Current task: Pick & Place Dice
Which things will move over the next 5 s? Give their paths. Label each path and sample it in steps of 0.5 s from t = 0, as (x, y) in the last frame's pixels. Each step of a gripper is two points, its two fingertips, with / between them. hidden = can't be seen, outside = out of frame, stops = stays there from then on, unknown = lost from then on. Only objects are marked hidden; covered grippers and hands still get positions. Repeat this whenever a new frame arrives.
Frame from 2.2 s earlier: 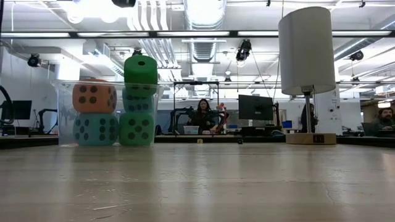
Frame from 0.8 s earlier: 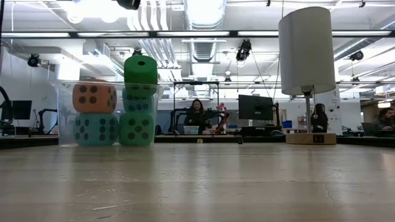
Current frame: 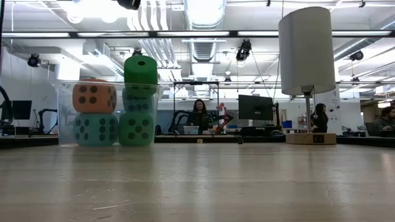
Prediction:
small purple die: hidden hidden (153, 4) (128, 30) (101, 65) hidden hidden hidden hidden hidden hidden
robot's left gripper: outside outside outside (125, 33)/(127, 31) (101, 70)/(104, 70) (86, 84)/(97, 84) (93, 64)/(106, 63) (97, 41)/(106, 36) (99, 36)/(107, 31) (108, 31)/(116, 24) (116, 24)/(123, 16)
robot's right gripper: outside outside outside outside outside outside outside (221, 51)/(226, 55) (223, 93)/(228, 96) (235, 112)/(240, 113) (234, 129)/(237, 129)

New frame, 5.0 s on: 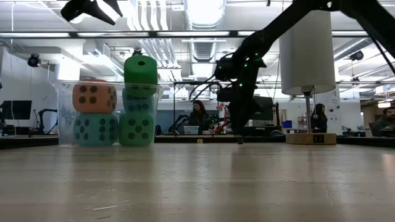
small black die: (240, 142) (240, 142) (240, 142) (240, 142) (236, 128) (225, 94) (214, 60) (201, 28) (185, 1) hidden hidden
robot's left gripper: (116, 24)/(123, 16) (116, 24)/(123, 16) (115, 25)/(123, 16) (116, 25)/(123, 16) (116, 25)/(123, 17) (116, 25)/(123, 17) (116, 25)/(123, 17) (118, 22)/(126, 14) (126, 13)/(132, 3) outside outside
robot's right gripper: (234, 129)/(237, 129) (233, 130)/(237, 130) (237, 139)/(242, 139) (236, 140)/(240, 139) (238, 141)/(240, 141) (238, 139)/(239, 139) (223, 89)/(224, 89) (200, 15)/(201, 16) outside outside outside

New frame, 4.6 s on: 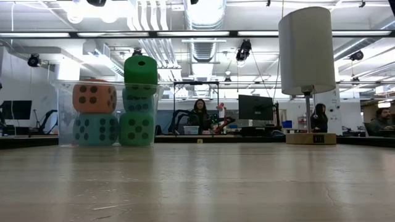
small black die: hidden hidden hidden hidden hidden (105, 39) (98, 62) hidden hidden hidden hidden
robot's left gripper: outside outside outside outside outside (134, 8)/(136, 4) (97, 64)/(101, 63) (92, 80)/(97, 80) (86, 81)/(99, 81) (89, 64)/(102, 63) (97, 49)/(107, 44)
robot's right gripper: outside outside outside outside outside outside outside outside outside outside/(187, 3) (193, 63)/(197, 68)

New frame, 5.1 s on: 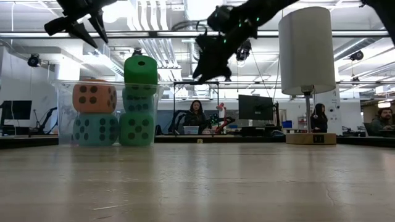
small yellow die: (200, 141) (200, 141) (200, 141) (200, 141) (200, 141) (200, 141) (200, 141) (203, 141) (208, 141) (213, 141) (214, 141)
robot's left gripper: (98, 48)/(108, 43) (104, 44)/(113, 39) (105, 44)/(114, 38) (105, 44)/(114, 38) (108, 42)/(117, 36) stops
robot's right gripper: (193, 75)/(198, 79) (196, 115)/(201, 117) (198, 129)/(202, 130) (198, 129)/(204, 130) (198, 131)/(203, 132) (199, 137)/(204, 137) (197, 137)/(200, 137) (198, 138)/(200, 138) (200, 139)/(202, 139) (213, 142)/(214, 142) (213, 143)/(214, 143)

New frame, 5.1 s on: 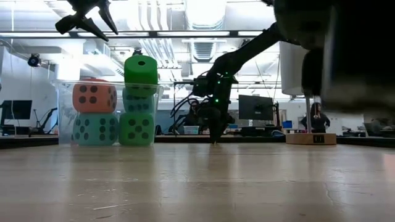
small yellow die: (214, 141) (208, 101) (184, 36) (170, 13) (166, 5) (165, 3) hidden hidden hidden hidden hidden
robot's left gripper: (109, 41)/(118, 35) (109, 41)/(118, 34) (116, 36)/(125, 27) (132, 13)/(137, 2) (134, 8)/outside (136, 9)/outside (149, 14)/(154, 2) outside outside outside outside
robot's right gripper: (213, 143)/(214, 143) (207, 104)/(208, 104) (184, 37)/(184, 37) (167, 11)/(168, 12) (166, 5)/(167, 6) (165, 3)/(166, 3) (166, 3)/(167, 3) outside outside outside outside

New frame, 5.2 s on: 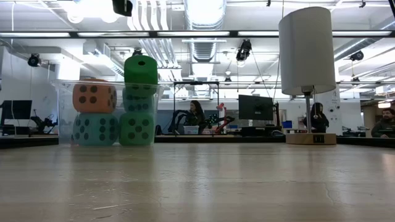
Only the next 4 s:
small yellow die: hidden hidden hidden hidden hidden hidden (139, 20) (100, 55) (98, 73)
robot's left gripper: outside outside outside outside outside outside (143, 23)/(144, 19) (102, 59)/(105, 57) (95, 75)/(101, 75)

